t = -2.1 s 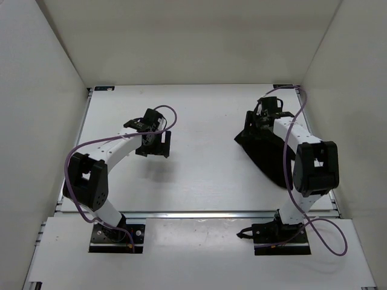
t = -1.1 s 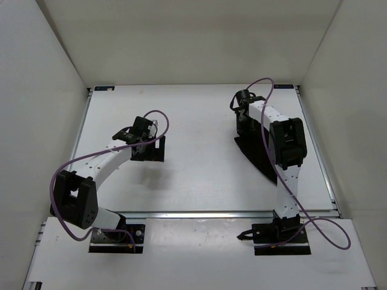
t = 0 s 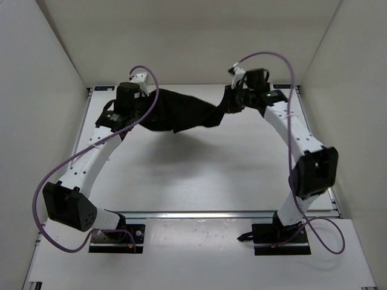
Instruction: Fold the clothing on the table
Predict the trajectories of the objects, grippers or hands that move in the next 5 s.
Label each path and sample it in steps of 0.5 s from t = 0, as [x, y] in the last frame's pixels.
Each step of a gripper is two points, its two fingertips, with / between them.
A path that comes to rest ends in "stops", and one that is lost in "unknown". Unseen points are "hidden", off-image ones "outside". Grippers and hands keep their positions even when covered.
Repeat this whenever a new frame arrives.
black skirt: [180, 111] [186, 138] [186, 138] [187, 138] [191, 134] [199, 104] [200, 116] [200, 152] [203, 150] stops
robot's left gripper: [149, 111]/[169, 110] [178, 147]/[195, 148] [167, 150]/[184, 146] [172, 146]/[181, 143] [178, 137]/[178, 137] [173, 73]/[173, 73] [166, 121]/[166, 121] [168, 119]/[168, 119] [162, 111]/[179, 108] [164, 120]/[178, 119] [171, 119]/[184, 118]
robot's right gripper: [217, 112]/[217, 112] [208, 133]/[208, 133] [209, 135]/[209, 135] [209, 135]/[209, 135] [216, 128]/[216, 128] [235, 77]/[235, 77] [234, 118]/[234, 118] [229, 114]/[229, 114] [220, 106]/[230, 106] [227, 108]/[239, 108] [219, 115]/[229, 114]

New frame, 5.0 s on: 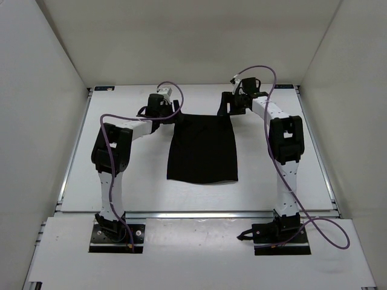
black skirt: [203, 149] [202, 149] [204, 129] [207, 92] [198, 147] [196, 157] [198, 146] [194, 139] [193, 137] [193, 137] [199, 137]
robot's left gripper: [171, 119]/[184, 118] [174, 120]/[182, 119] [179, 115]/[179, 115] [174, 69]/[174, 69] [167, 147]/[167, 147] [164, 147]/[164, 147] [175, 125]/[175, 125] [165, 118]/[181, 117] [153, 135]/[170, 134] [157, 139]/[164, 138] [167, 142]/[169, 141]
robot's right gripper: [219, 115]/[229, 114] [225, 117]/[231, 118] [227, 114]/[227, 114] [240, 61]/[240, 61] [225, 155]/[225, 155] [220, 147]/[220, 147] [228, 139]/[228, 139] [226, 125]/[238, 125] [219, 139]/[230, 138] [217, 142]/[224, 142] [223, 142]/[223, 142]

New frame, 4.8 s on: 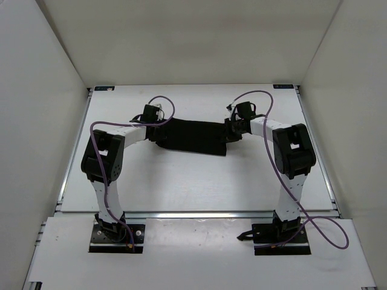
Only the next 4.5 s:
robot's left gripper: [162, 140]/[164, 140] [180, 146]/[182, 146] [186, 147]/[188, 147] [183, 148]/[186, 147] [167, 141]/[176, 137] [172, 145]/[180, 142] [166, 142]/[174, 139] [186, 127]/[187, 127] [188, 133]/[188, 133] [171, 132]/[177, 129]
robot's right gripper: [221, 142]/[221, 142] [228, 134]/[228, 134] [194, 129]/[194, 129] [186, 141]/[191, 139] [206, 124]/[207, 124] [202, 147]/[202, 147] [184, 154]/[184, 154] [210, 121]/[210, 121] [215, 138]/[215, 138] [219, 133]/[222, 133]

